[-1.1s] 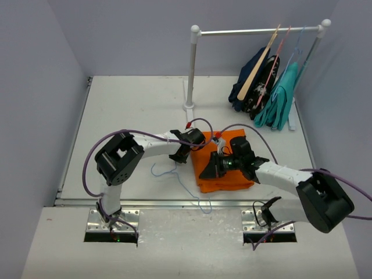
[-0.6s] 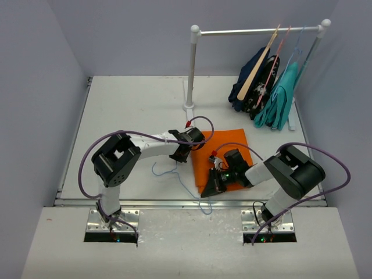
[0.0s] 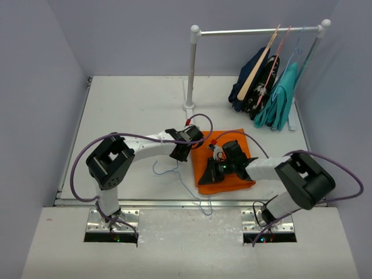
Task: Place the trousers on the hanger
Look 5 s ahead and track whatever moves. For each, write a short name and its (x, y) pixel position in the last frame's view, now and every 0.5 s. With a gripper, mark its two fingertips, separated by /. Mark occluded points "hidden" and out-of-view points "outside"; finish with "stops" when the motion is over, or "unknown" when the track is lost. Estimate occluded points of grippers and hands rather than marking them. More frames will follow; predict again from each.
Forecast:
orange trousers: (223, 161) (224, 161) (224, 160) (224, 160) (221, 160) (213, 159) (211, 156) (213, 152) (211, 145) (210, 126) (223, 98)
light blue wire hanger: (189, 170) (190, 170) (191, 169) (190, 168) (189, 166) (192, 160) (194, 152) (201, 143) (208, 130) (217, 108) (225, 79)
left gripper: (187, 161)/(182, 160) (188, 161)/(183, 160) (190, 158)/(185, 157) (192, 152)/(186, 149) (181, 121)/(171, 98) (135, 123)/(109, 105) (165, 156)/(150, 141) (194, 157)/(175, 139) (188, 143)/(163, 129) (171, 147)/(153, 135) (167, 153)/(149, 140)
right gripper: (198, 183)/(201, 185) (194, 181)/(197, 183) (188, 196)/(191, 197) (188, 195)/(190, 196) (186, 192)/(188, 194) (187, 179)/(190, 181) (191, 171)/(193, 173) (195, 157)/(197, 159) (204, 144)/(205, 146) (212, 121)/(213, 124) (214, 93)/(215, 96)

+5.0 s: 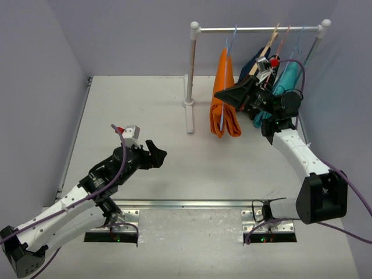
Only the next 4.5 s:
orange trousers: (224, 99) (210, 91) (210, 90) (209, 89) (209, 90) (209, 91) (212, 91) (215, 91) stops
light blue wire hanger: (226, 80) (218, 68) (217, 65) (218, 67) (219, 68) (220, 69) (225, 70) (231, 71) stops
left gripper: (167, 153)/(149, 140) (168, 155)/(150, 142) (168, 156)/(150, 142) (169, 156)/(151, 142) (169, 156)/(151, 142) (169, 156)/(152, 142) (165, 146)/(149, 128) (159, 130)/(144, 106) (137, 148)/(123, 125) (132, 151)/(116, 130)
right gripper: (214, 94)/(216, 97) (211, 79)/(212, 81) (211, 76)/(212, 78) (211, 76)/(213, 79) (212, 78)/(214, 81) (213, 79)/(215, 82) (223, 95)/(228, 99) (237, 117)/(246, 126) (245, 151)/(251, 161) (245, 158)/(251, 170)

